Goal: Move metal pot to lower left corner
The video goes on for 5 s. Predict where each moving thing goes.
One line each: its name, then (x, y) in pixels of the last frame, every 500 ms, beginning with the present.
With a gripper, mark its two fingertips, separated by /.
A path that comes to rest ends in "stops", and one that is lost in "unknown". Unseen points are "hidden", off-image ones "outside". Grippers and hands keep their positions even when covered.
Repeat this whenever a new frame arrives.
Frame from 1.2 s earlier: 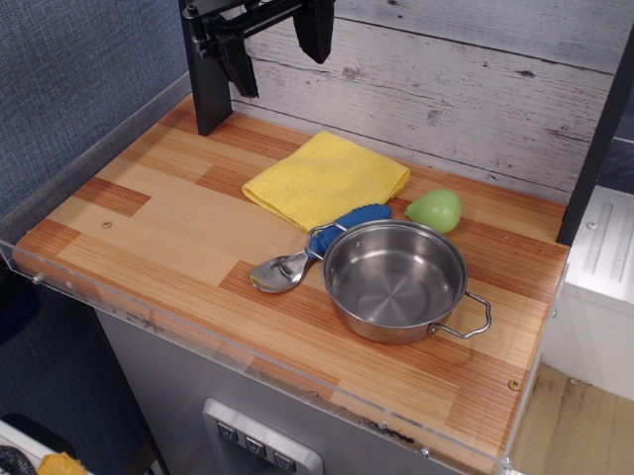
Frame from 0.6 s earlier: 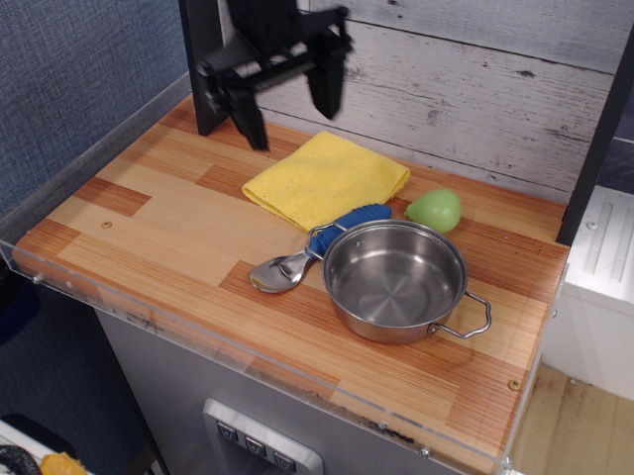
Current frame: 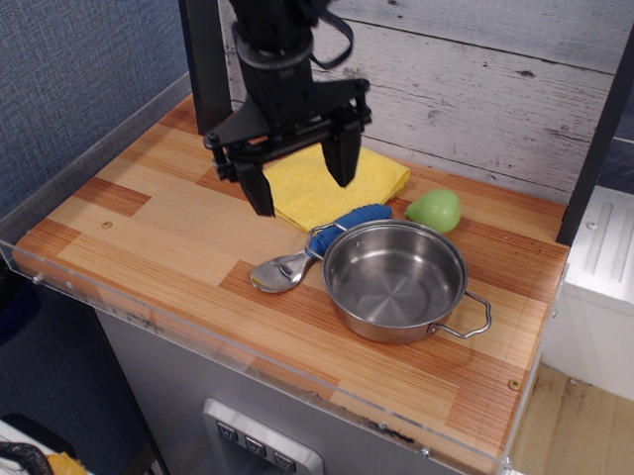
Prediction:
metal pot with two handles: (395, 281) (395, 281) (395, 281) (395, 281) (403, 282) (382, 257) (317, 203) (220, 168) (144, 170) (125, 196) (129, 203)
black robot gripper: (267, 216)/(344, 186) (274, 275)/(353, 248) (297, 309)/(364, 289) (319, 329)/(366, 317) (335, 318)/(354, 311) (315, 283)/(334, 276) (248, 236)/(267, 227) (151, 207)/(171, 197) (78, 209)/(99, 200) (64, 234)/(84, 224) (77, 241)/(97, 231)

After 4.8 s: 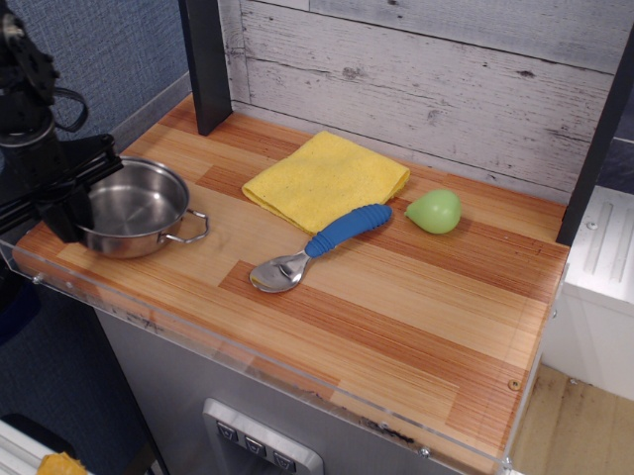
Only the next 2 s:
black robot gripper: (70, 242)/(90, 233) (82, 244)/(106, 230) (73, 267)/(120, 237) (68, 250)/(133, 209) (69, 187)/(138, 138)

